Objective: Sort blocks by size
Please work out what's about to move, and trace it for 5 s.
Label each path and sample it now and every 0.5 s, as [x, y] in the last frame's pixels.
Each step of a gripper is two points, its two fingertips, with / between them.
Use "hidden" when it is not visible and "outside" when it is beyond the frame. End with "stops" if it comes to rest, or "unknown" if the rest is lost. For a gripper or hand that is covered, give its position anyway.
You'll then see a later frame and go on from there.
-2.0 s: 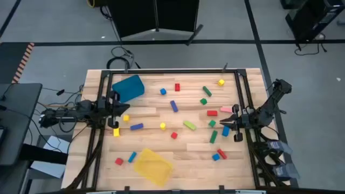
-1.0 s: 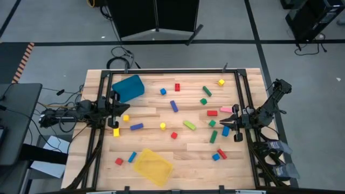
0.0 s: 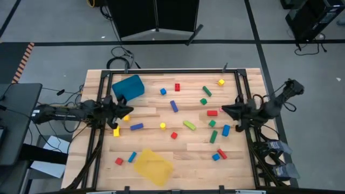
lime green long block: [189, 125] [189, 125] [189, 125] [189, 125] [183, 132] [175, 140] [170, 150] [166, 161] [162, 171] [160, 175] [160, 175]
robot's left gripper: [134, 109]/[134, 110] [146, 105]/[146, 108] [146, 100]/[146, 108] [138, 99]/[138, 107] [139, 100]/[138, 108] [141, 94]/[143, 100] [145, 98]/[148, 103] [149, 96]/[152, 101] [160, 88]/[164, 93] stops
robot's right gripper: [220, 109]/[220, 107] [197, 128]/[197, 126] [191, 133]/[192, 126] [188, 131]/[192, 122] [189, 128]/[191, 124] [179, 138]/[179, 134] [162, 165]/[161, 160] [163, 168]/[159, 157] [182, 138]/[182, 127] [190, 132]/[191, 122] [190, 132]/[191, 122]

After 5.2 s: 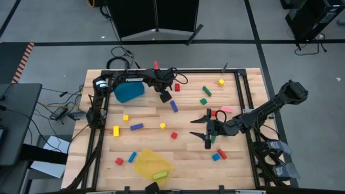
robot's left gripper: [161, 88]/[165, 95] [162, 91]/[165, 95] [163, 91]/[165, 94] [164, 87]/[165, 90] [134, 86]/[137, 89] [124, 87]/[133, 93] [135, 87]/[144, 95] [141, 91]/[148, 101] [143, 93]/[149, 103] [144, 95]/[150, 106] [145, 96]/[151, 107]
robot's right gripper: [190, 132]/[190, 122] [190, 132]/[190, 122] [190, 132]/[190, 122] [190, 132]/[190, 123] [189, 130]/[190, 121] [192, 123]/[195, 114] [215, 116]/[221, 109] [223, 114]/[228, 106] [223, 115]/[227, 107] [224, 114]/[227, 107] [224, 113]/[225, 110]

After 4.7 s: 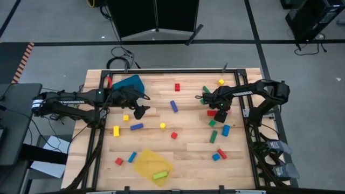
pink long block: [226, 109] [225, 109] hidden hidden hidden [154, 163] stops
robot's left gripper: [145, 96]/[150, 107] [145, 96]/[151, 107] [145, 95]/[151, 106] [145, 95]/[151, 106] [145, 96]/[151, 106] [137, 98]/[145, 107] [130, 110]/[133, 122] [127, 111]/[128, 124] [126, 111]/[127, 123] [125, 114]/[126, 122] [126, 117]/[127, 121]
robot's right gripper: [224, 115]/[226, 110] [223, 111]/[224, 108] [196, 119]/[197, 116] [170, 158]/[168, 154] [157, 175]/[155, 170] [159, 173]/[155, 163] [174, 146]/[172, 135] [179, 143]/[177, 132] stops

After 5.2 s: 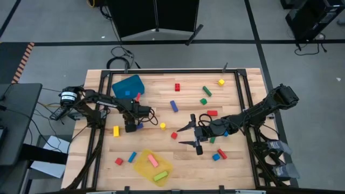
robot's left gripper: [129, 116]/[130, 121] [135, 97]/[137, 101] [128, 82]/[133, 86] [131, 80]/[139, 87] [143, 91]/[149, 100] [147, 98]/[151, 107] [147, 100]/[151, 111] [147, 101]/[151, 111] [150, 102]/[155, 112] stops
robot's right gripper: [179, 142]/[177, 131] [178, 142]/[177, 131] [178, 142]/[177, 131] [181, 137]/[181, 126] [194, 128]/[196, 119] [202, 125]/[206, 117] [202, 124]/[206, 116] [209, 133]/[212, 125] [225, 130]/[233, 126] [223, 129]/[234, 126] [222, 130]/[231, 128]

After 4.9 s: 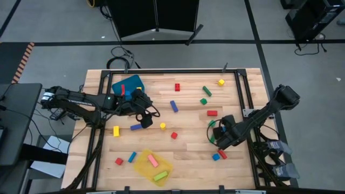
blue rectangular block: [225, 130] [216, 131] [208, 131] [193, 134] [166, 155] [159, 169] stops
yellow cylinder: [163, 126] [163, 126] [163, 126] [163, 126] [163, 126] [163, 126] [163, 126] [163, 126] [164, 128] [163, 133] [155, 144]
robot's left gripper: [153, 102]/[157, 112] [153, 102]/[157, 112] [153, 102]/[157, 112] [148, 94]/[153, 104] [138, 94]/[144, 103] [138, 96]/[144, 105] [148, 106]/[152, 115] [157, 114]/[161, 126] [163, 121]/[165, 133] [167, 122]/[170, 131] [169, 124]/[170, 128]
robot's right gripper: [222, 130]/[232, 128] [222, 131]/[230, 130] [223, 130]/[228, 129] [186, 138]/[188, 133] [159, 164]/[159, 158] [159, 169]/[157, 157] [181, 135]/[183, 123] [193, 130]/[195, 119] stops

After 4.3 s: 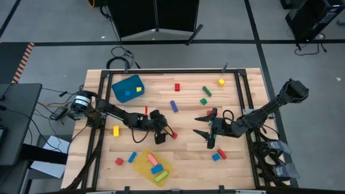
yellow cylinder: [166, 129] [158, 139] [150, 150] [142, 161] [147, 168] stops
small red cube: [174, 135] [174, 135] [174, 135] [174, 135] [174, 135] [174, 135] [174, 135] [174, 135] [172, 130] [157, 108] [141, 86]
robot's left gripper: [166, 122]/[169, 133] [168, 124]/[169, 128] [163, 142]/[161, 147] [146, 163]/[144, 167] [150, 154]/[146, 167] [150, 132]/[148, 143] [145, 121]/[145, 132] [145, 121]/[146, 131] [145, 118]/[146, 129] [138, 107]/[139, 118] [133, 101]/[134, 113]
robot's right gripper: [193, 130]/[195, 119] [193, 130]/[195, 119] [193, 130]/[195, 119] [192, 126]/[194, 116] [188, 129]/[191, 119] [176, 140]/[178, 131] [172, 139]/[176, 130] [172, 137]/[176, 129] [169, 132]/[171, 128] [150, 99]/[152, 95] [139, 83]/[142, 80]

